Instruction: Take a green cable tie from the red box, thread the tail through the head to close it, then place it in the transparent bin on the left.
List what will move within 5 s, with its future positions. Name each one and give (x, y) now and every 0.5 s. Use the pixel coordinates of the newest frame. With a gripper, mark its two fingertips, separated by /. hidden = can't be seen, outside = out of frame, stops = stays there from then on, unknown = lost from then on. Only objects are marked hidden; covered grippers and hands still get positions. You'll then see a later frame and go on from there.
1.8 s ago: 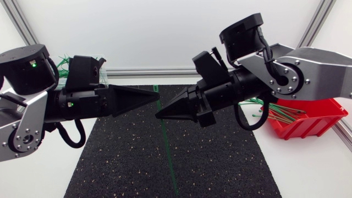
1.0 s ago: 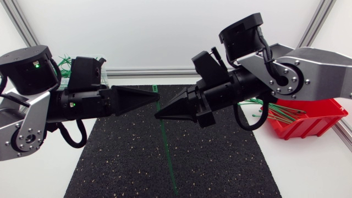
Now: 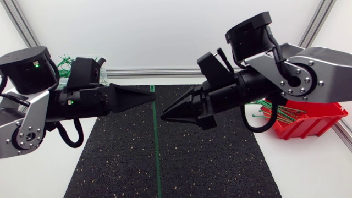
green cable tie: (157, 143) (148, 141) (141, 140) (139, 141) (139, 141) (140, 142) (142, 144) (141, 145) (141, 146) (141, 145) (141, 143)
robot's left gripper: (161, 95)/(161, 95) (145, 80)/(145, 80) (143, 85)/(143, 85) (142, 85)/(142, 85) (142, 86)/(142, 86) (144, 87)/(144, 87) (148, 92)/(148, 92) (148, 91)/(148, 91) (147, 95)/(147, 95) (148, 92)/(148, 92) (147, 90)/(147, 90)
robot's right gripper: (158, 119)/(161, 115) (175, 132)/(186, 113) (189, 145)/(197, 115) (188, 144)/(194, 113) (183, 143)/(180, 112) (169, 151)/(154, 135) (166, 159)/(149, 156) (159, 173)/(140, 173) (150, 179)/(135, 180) (141, 184)/(133, 185) (138, 181)/(134, 182)

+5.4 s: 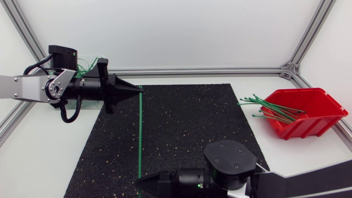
green cable tie: (140, 143) (140, 143) (140, 143) (142, 143) (148, 140) (151, 141) (153, 144) (153, 146) (150, 146) (148, 142) (147, 136)
robot's left gripper: (146, 90)/(146, 89) (146, 90)/(146, 90) (146, 90)/(146, 89) (147, 91)/(147, 91) (149, 95)/(150, 95) (152, 96)/(152, 96) (152, 97)/(152, 97) (153, 99)/(153, 99) (152, 100)/(152, 100) (152, 104)/(152, 104) (149, 105)/(149, 105)
robot's right gripper: (138, 180)/(134, 180) (137, 179)/(134, 179) (139, 180)/(139, 180) (140, 177)/(140, 177) (141, 170)/(141, 170) (147, 171)/(147, 171) (150, 175)/(150, 175) (151, 185)/(151, 185) (141, 176)/(141, 176) (140, 150)/(140, 150) (145, 133)/(145, 133)

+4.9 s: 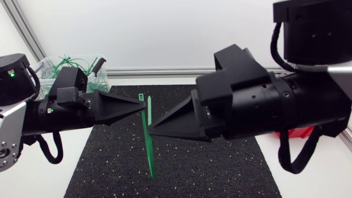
green cable tie: (149, 137) (141, 134) (148, 140) (152, 145) (152, 148) (151, 150) (150, 151) (153, 155) (156, 158) (155, 156) (146, 144)
robot's left gripper: (149, 104)/(149, 104) (149, 106)/(149, 106) (153, 109)/(153, 109) (153, 112)/(153, 112) (153, 106)/(153, 106) (155, 108)/(155, 108) (151, 108)/(151, 108) (152, 113)/(152, 113) (161, 125)/(161, 125) (158, 124)/(158, 124) (149, 116)/(149, 116)
robot's right gripper: (145, 132)/(145, 132) (130, 118)/(130, 118) (130, 112)/(130, 112) (139, 121)/(139, 121) (133, 127)/(133, 127) (131, 128)/(131, 128) (131, 128)/(131, 128) (134, 125)/(134, 125) (142, 114)/(142, 114) (140, 114)/(140, 114) (139, 109)/(140, 111)

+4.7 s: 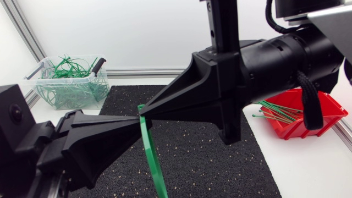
green cable tie: (153, 154) (142, 138) (147, 153) (152, 161) (155, 163) (144, 149) (125, 127) (106, 105) (93, 91) (85, 81) (76, 72)
robot's left gripper: (155, 123)/(155, 123) (141, 107)/(141, 107) (149, 133)/(149, 133) (156, 137)/(156, 137) (156, 137)/(156, 137) (158, 142)/(158, 142) (152, 138)/(152, 138) (121, 109)/(121, 109) (64, 54)/(64, 54) (61, 39)/(61, 39) (60, 44)/(80, 47)
robot's right gripper: (139, 113)/(139, 113) (144, 103)/(148, 111) (152, 100)/(157, 110) (137, 108)/(144, 119) (138, 114)/(140, 117) (139, 116)/(139, 116) (140, 117)/(142, 119) (187, 105)/(198, 109) (229, 78)/(242, 78) (242, 76)/(265, 73) (251, 78)/(278, 74)

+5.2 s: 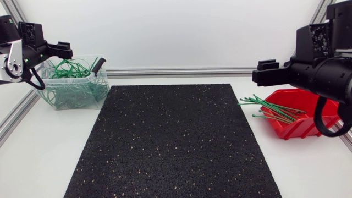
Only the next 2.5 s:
robot's left gripper: (52, 39)/(76, 42) (41, 56)/(70, 60) (38, 75)/(68, 79) (36, 94)/(67, 97) (40, 109)/(71, 111) (45, 122)/(76, 123)
robot's right gripper: (257, 72)/(286, 69) (280, 78)/(313, 76) (291, 95)/(325, 94) (283, 116)/(312, 116) (279, 122)/(306, 122) (279, 122)/(306, 122)

